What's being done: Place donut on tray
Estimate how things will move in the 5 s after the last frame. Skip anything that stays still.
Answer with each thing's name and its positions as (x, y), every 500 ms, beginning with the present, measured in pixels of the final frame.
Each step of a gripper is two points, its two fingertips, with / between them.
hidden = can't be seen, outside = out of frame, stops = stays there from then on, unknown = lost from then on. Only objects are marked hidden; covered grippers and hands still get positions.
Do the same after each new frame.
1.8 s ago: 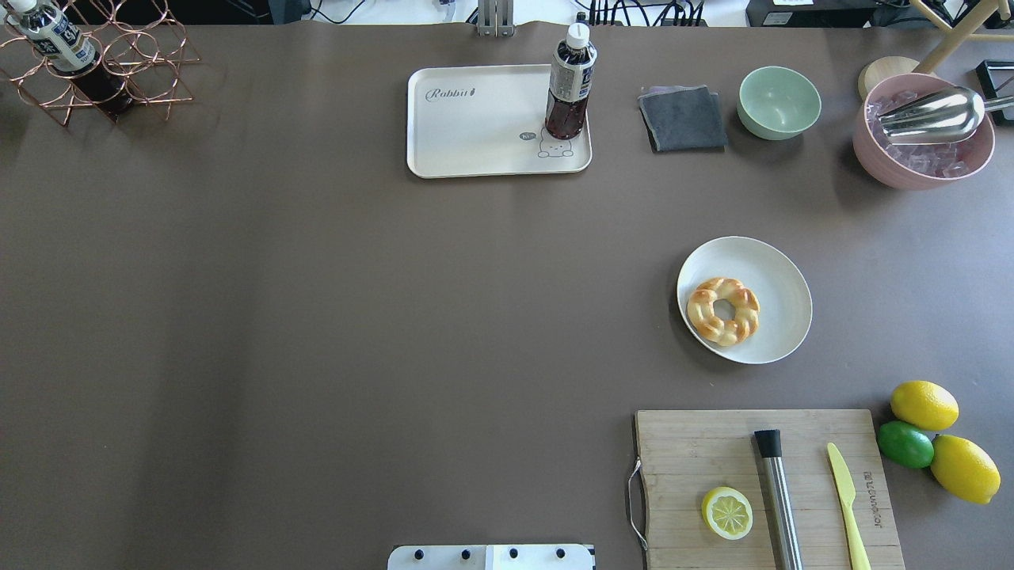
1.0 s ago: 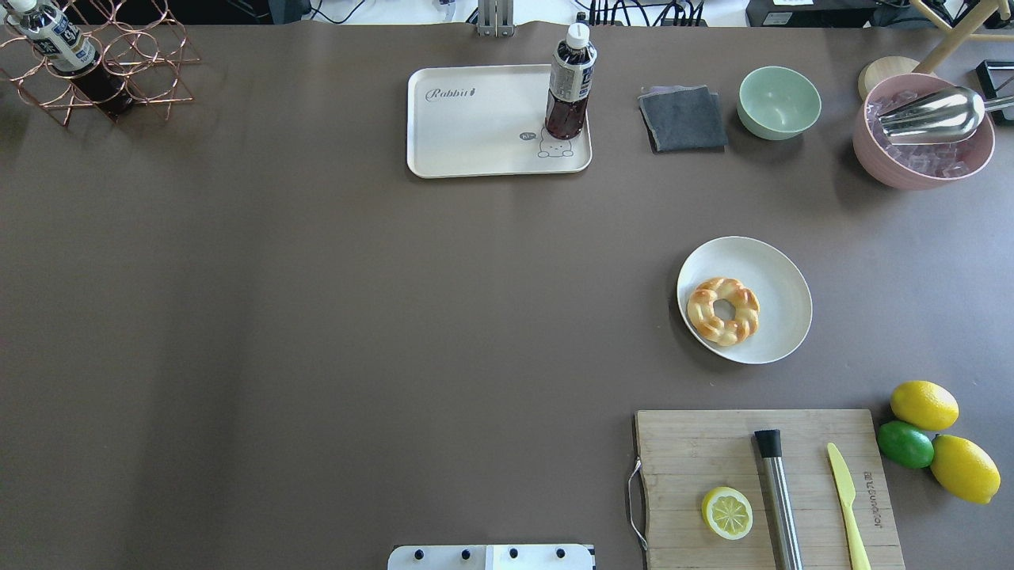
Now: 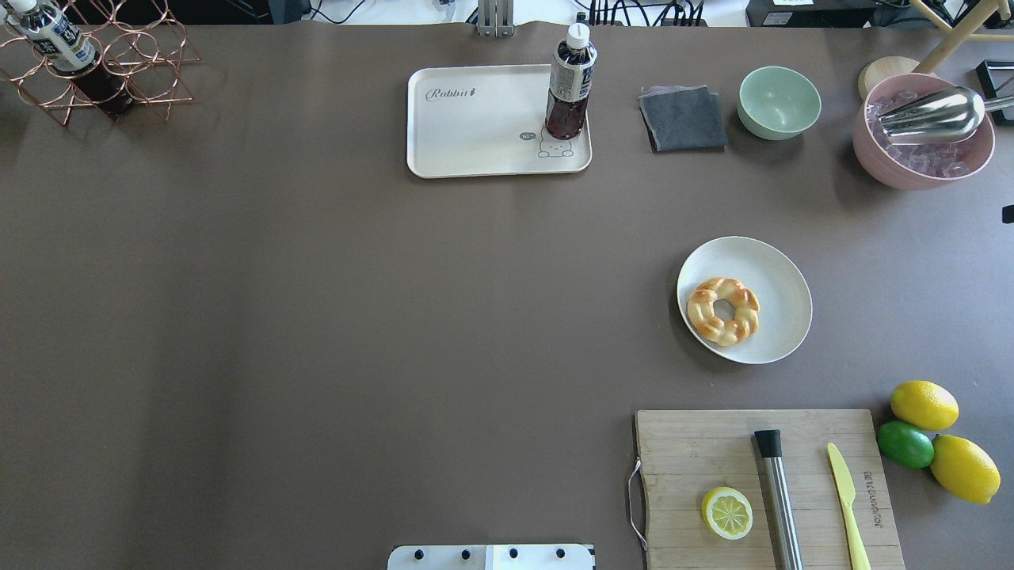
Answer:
white round plate: (745, 299) (745, 299) (745, 299) (745, 299) (745, 299) (736, 294) (726, 288) (707, 277) (638, 251) (543, 241) (440, 251)
golden twisted donut: (724, 310) (724, 310) (724, 310) (724, 310) (724, 310) (714, 304) (704, 298) (685, 286) (617, 257) (525, 245) (426, 255)
robot's left gripper: outside outside outside outside outside outside outside outside outside outside outside/(7, 141)
robot's right gripper: (1007, 218)/outside (882, 219)/(936, 236) (805, 243)/(859, 258) (781, 276)/(832, 287) (778, 295)/(819, 302) (786, 300)/(809, 304) (795, 301)/(797, 302) (769, 287)/(770, 288) (707, 262)/(709, 263) (611, 254)/(612, 254) (506, 269)/(508, 270)

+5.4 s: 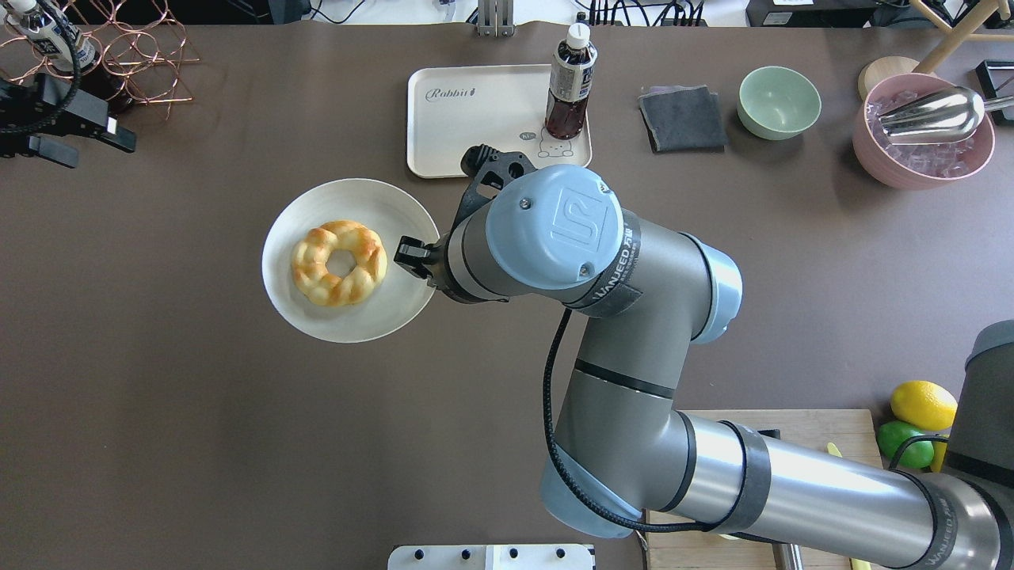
white round plate: (350, 260) (317, 255) (311, 245) (317, 222) (319, 205) (320, 203) (320, 205) (327, 196) (353, 173) (380, 151) (410, 130)
golden twisted donut: (339, 263) (308, 258) (302, 248) (307, 225) (309, 207) (309, 206) (313, 206) (323, 197) (348, 175) (375, 154) (406, 134)
robot's left gripper: (76, 158)/(130, 145) (166, 179)/(216, 165) (206, 203)/(248, 194) (212, 209)/(252, 201) (219, 213)/(254, 206) (239, 213)/(243, 212) (241, 213)/(244, 212) (243, 212)/(245, 211) (265, 198)/(267, 197) (308, 165)/(311, 164) (347, 123)/(348, 122)
robot's right gripper: (432, 278)/(435, 279) (399, 277)/(402, 278) (397, 267)/(400, 268) (403, 247)/(405, 248) (406, 232)/(408, 233) (405, 231)/(408, 232) (402, 234)/(406, 236) (387, 198)/(441, 228) (421, 159)/(491, 199) (520, 175)/(592, 205) (615, 177)/(686, 198)

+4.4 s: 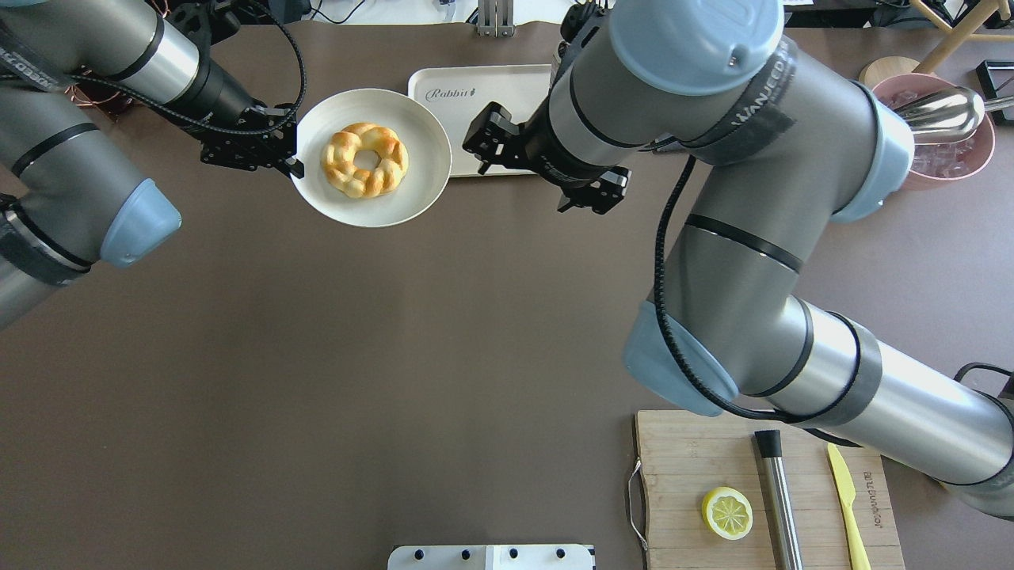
white round plate: (371, 157) (401, 136) (431, 116) (456, 102) (464, 105) (470, 112) stops
golden twisted donut: (366, 160) (397, 140) (428, 120) (452, 106) (461, 110) (467, 119) stops
robot's left gripper: (297, 175)/(299, 174) (336, 134)/(338, 133) (379, 121)/(381, 120) (414, 137)/(415, 135) (422, 141)/(423, 140) (422, 154)/(435, 141) (379, 152)/(421, 119) (238, 156)/(293, 138) (5, 147)/(72, 159) outside outside
robot's right gripper: (482, 169)/(554, 203) (597, 178)/(668, 200) (645, 172)/(716, 190) (679, 176)/(749, 190) (702, 184)/(772, 195) (705, 187)/(775, 198) (714, 191)/(784, 200) (795, 185)/(866, 185) (902, 180)/(973, 172) outside outside

